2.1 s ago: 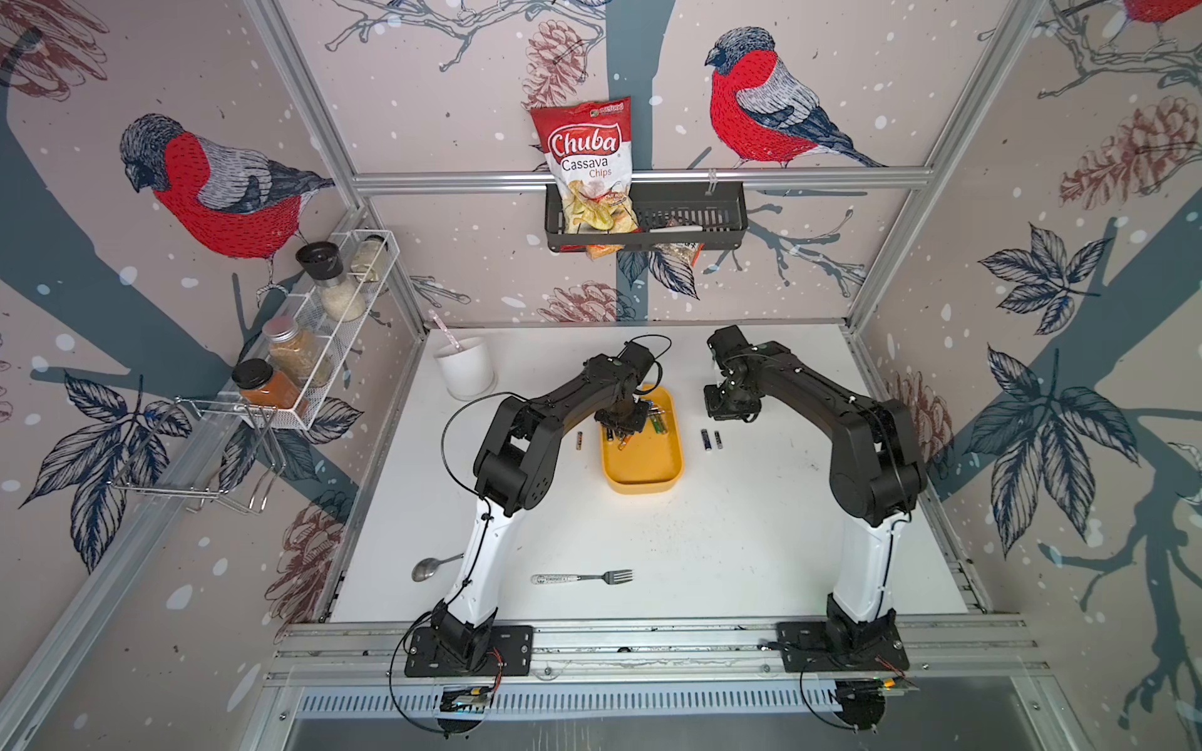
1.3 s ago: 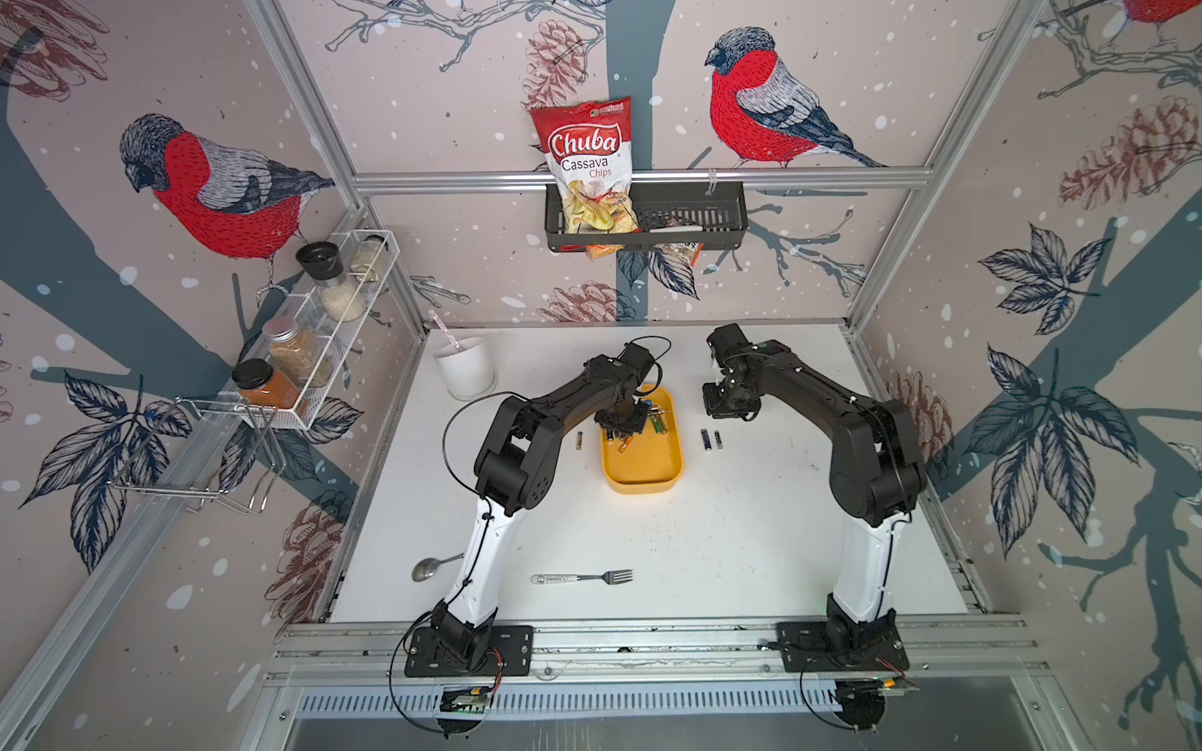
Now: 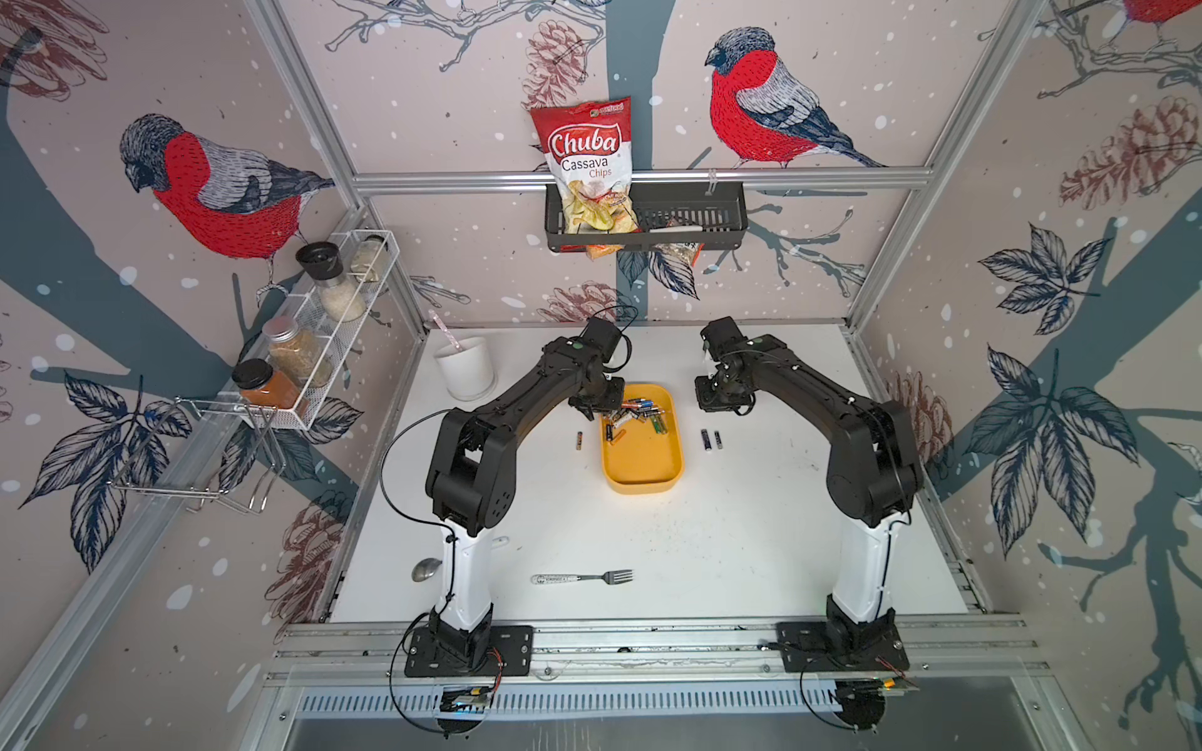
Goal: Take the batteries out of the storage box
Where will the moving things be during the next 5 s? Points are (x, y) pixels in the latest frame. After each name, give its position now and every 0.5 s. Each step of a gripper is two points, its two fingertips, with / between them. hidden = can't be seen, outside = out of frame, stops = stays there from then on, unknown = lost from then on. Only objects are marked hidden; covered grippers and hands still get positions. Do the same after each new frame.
robot's left gripper: (605, 407)/(611, 407) (566, 421)/(573, 421) (562, 435)/(569, 435) stops
robot's right gripper: (704, 407)/(714, 406) (701, 408)/(711, 407) (701, 408)/(711, 407) (701, 408)/(711, 408) (700, 408)/(711, 407) (700, 407)/(710, 406) (700, 408)/(710, 407) (699, 408)/(709, 407) (684, 403)/(694, 402) (653, 406)/(663, 404) (643, 419)/(653, 416)

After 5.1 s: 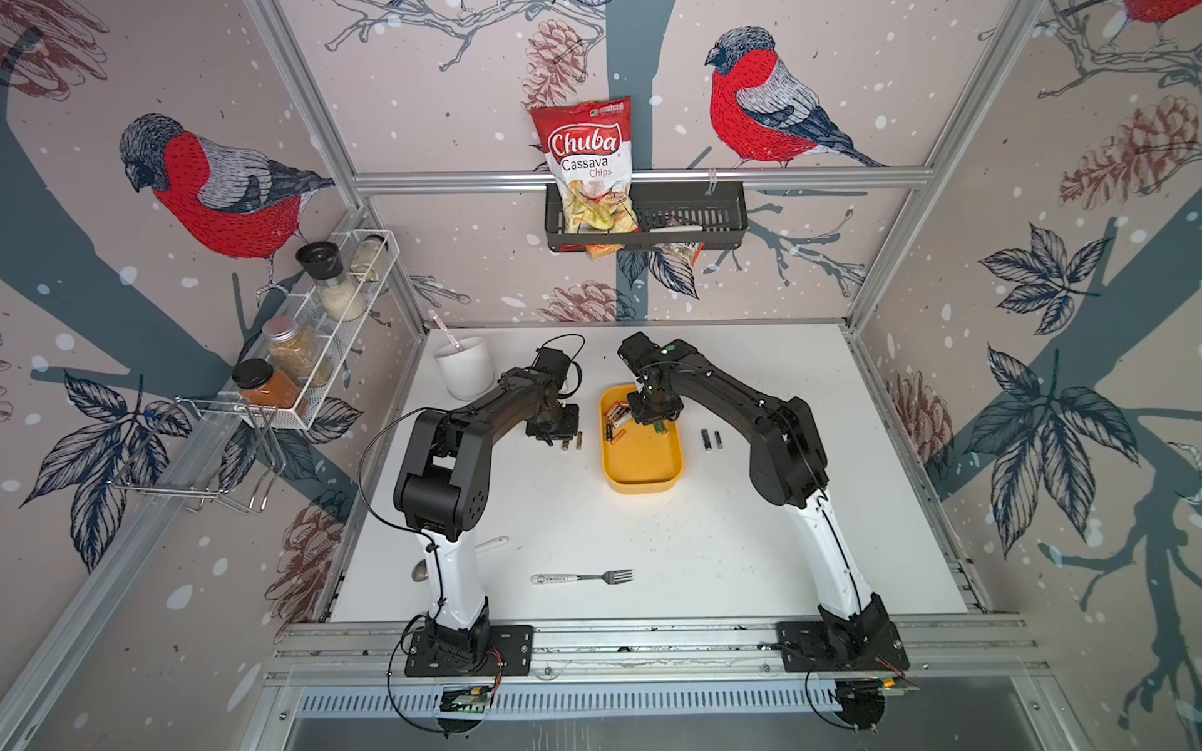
robot's right gripper: (644, 421)/(654, 418) (646, 427)/(656, 423) (647, 429)/(657, 426) (646, 430)/(655, 427) (646, 430)/(652, 428) (648, 425)/(654, 423) (657, 406)/(664, 405) (693, 404)/(700, 404) (734, 429)/(741, 429) (730, 436)/(738, 436) (720, 432)/(729, 432)

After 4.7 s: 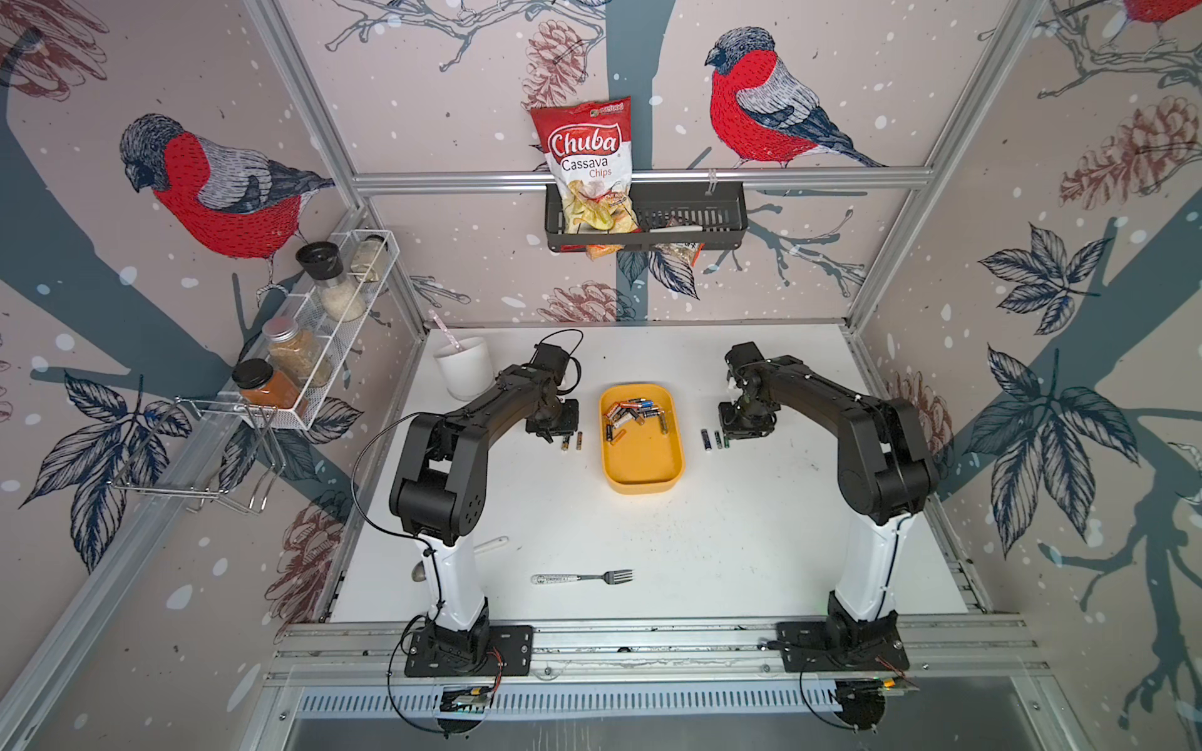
robot's left gripper: (558, 431)/(572, 431) (558, 432)/(572, 431) (558, 431)/(572, 431) (558, 431)/(572, 430) (558, 431)/(572, 430) (558, 431)/(572, 430) (558, 417)/(572, 416) (593, 380)/(608, 383) (619, 413)/(633, 418) (618, 428)/(632, 433) (616, 433)/(628, 438)

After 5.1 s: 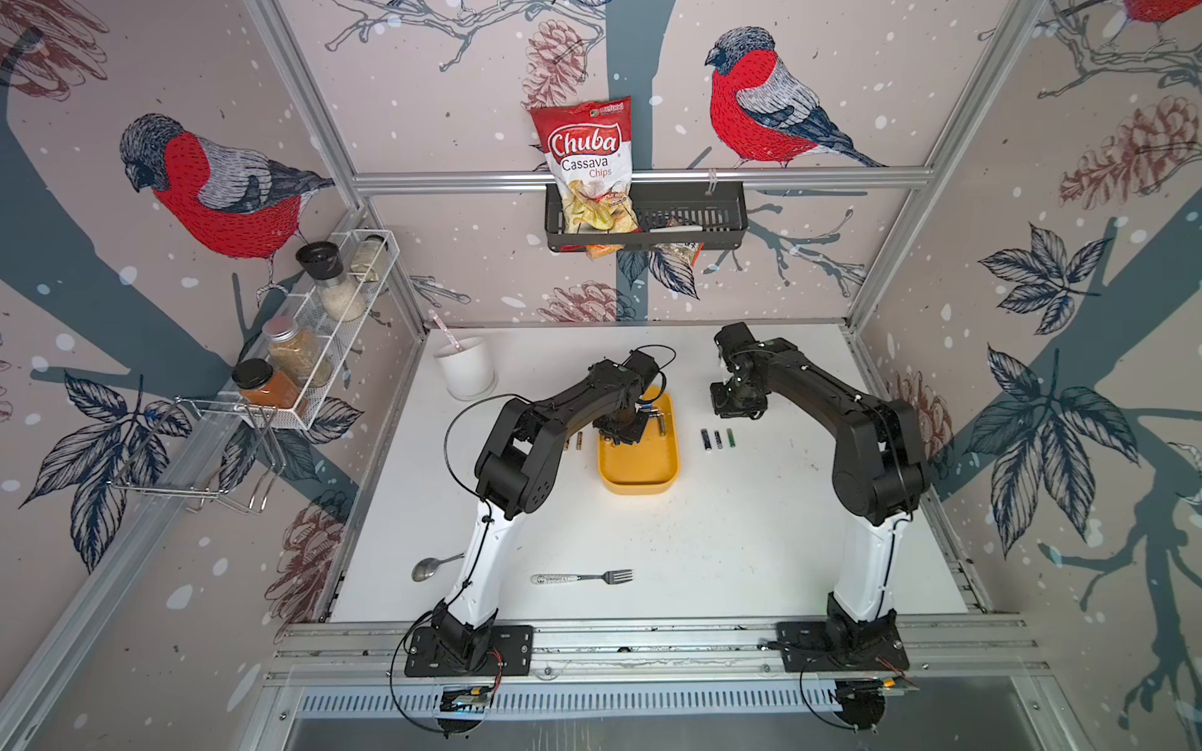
robot's left gripper: (616, 436)/(627, 440) (622, 439)/(627, 441) (626, 433)/(631, 434) (613, 411)/(618, 411) (560, 417)/(565, 417) (550, 436)/(555, 436) stops
robot's right gripper: (721, 415)/(733, 414) (721, 415)/(733, 414) (721, 414)/(732, 413) (712, 406)/(724, 405) (694, 397)/(705, 395) stops

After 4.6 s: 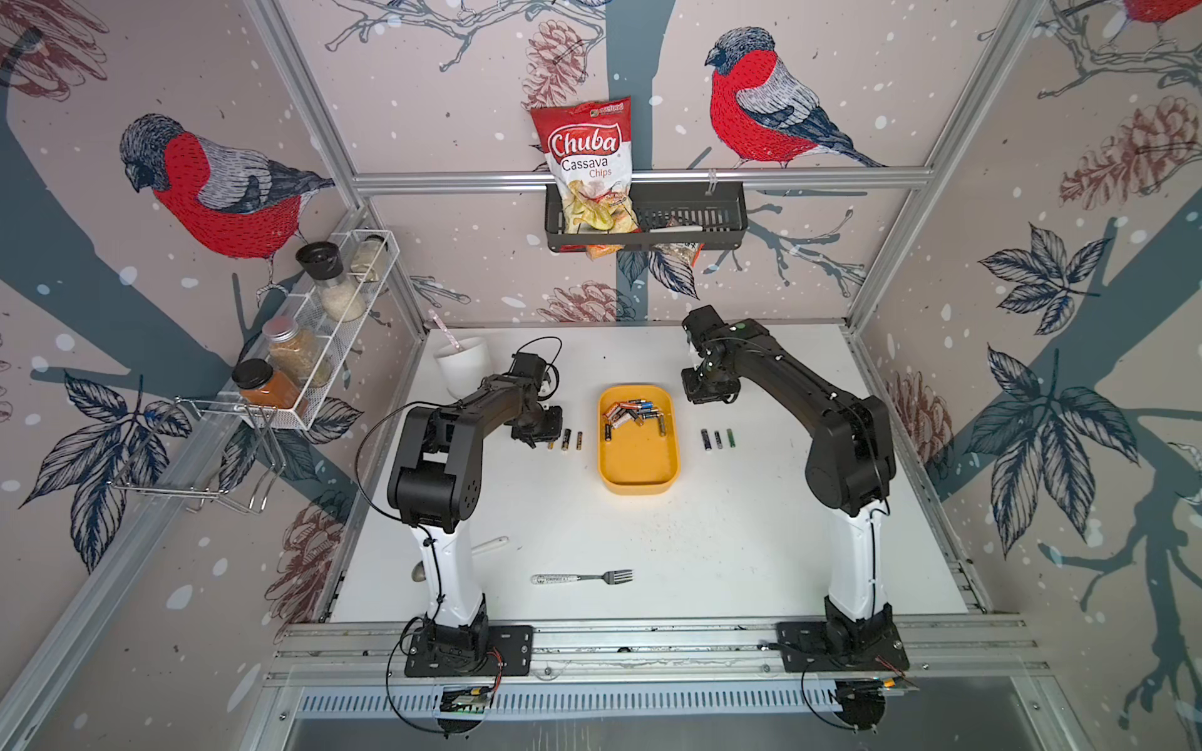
robot's right gripper: (693, 400)/(705, 398) (692, 401)/(704, 399) (655, 402)/(666, 399) (634, 418)/(645, 415) (630, 423)/(640, 420) (632, 424)/(639, 421) (633, 421)/(640, 419) (638, 416)/(646, 414) (676, 405)/(684, 404) (727, 426)/(735, 426) (740, 441)/(749, 440)

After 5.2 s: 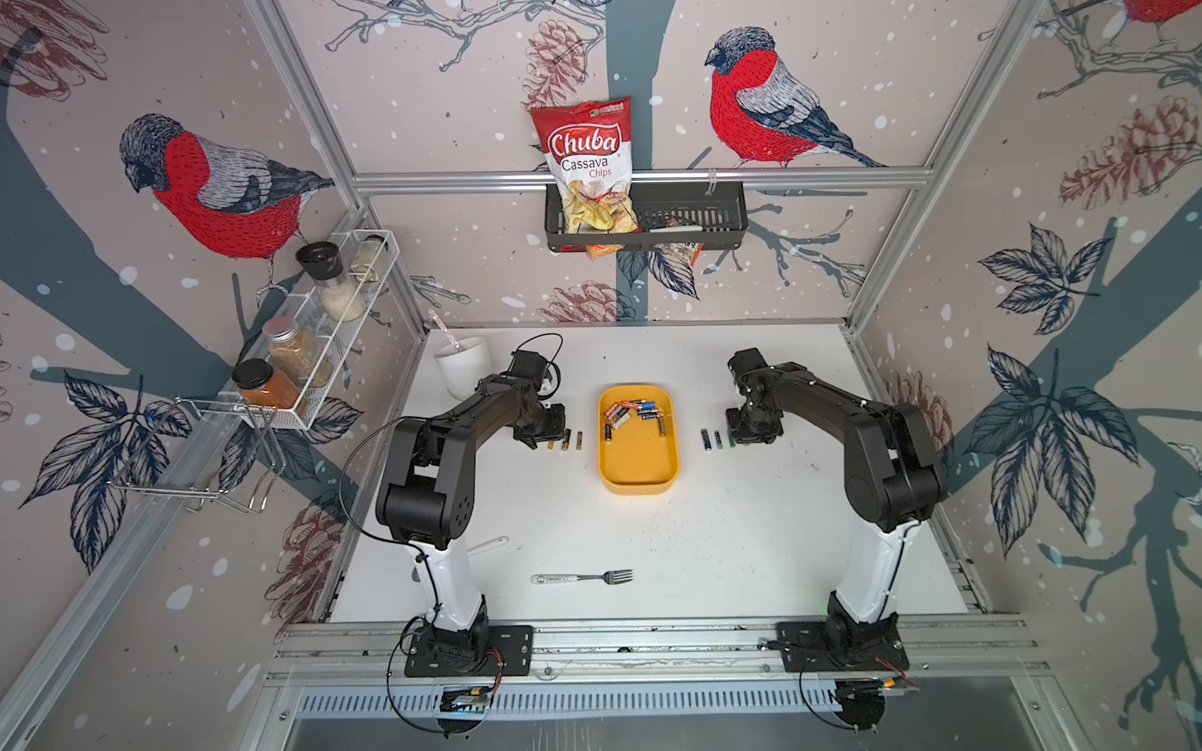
robot's left gripper: (551, 437)/(563, 435) (552, 436)/(564, 434) (552, 434)/(565, 433) (553, 434)/(565, 433) (553, 433)/(565, 432) (557, 420)/(569, 419) (583, 395)/(596, 397) (607, 406)/(620, 409) (616, 412)/(628, 415) (617, 420)/(629, 424) (619, 423)/(629, 426)
robot's right gripper: (741, 441)/(749, 441) (743, 446)/(751, 446) (742, 446)/(750, 445) (741, 446)/(751, 446) (740, 445)/(751, 444) (740, 439)/(752, 438) (736, 425)/(748, 424) (732, 417)/(744, 416) stops

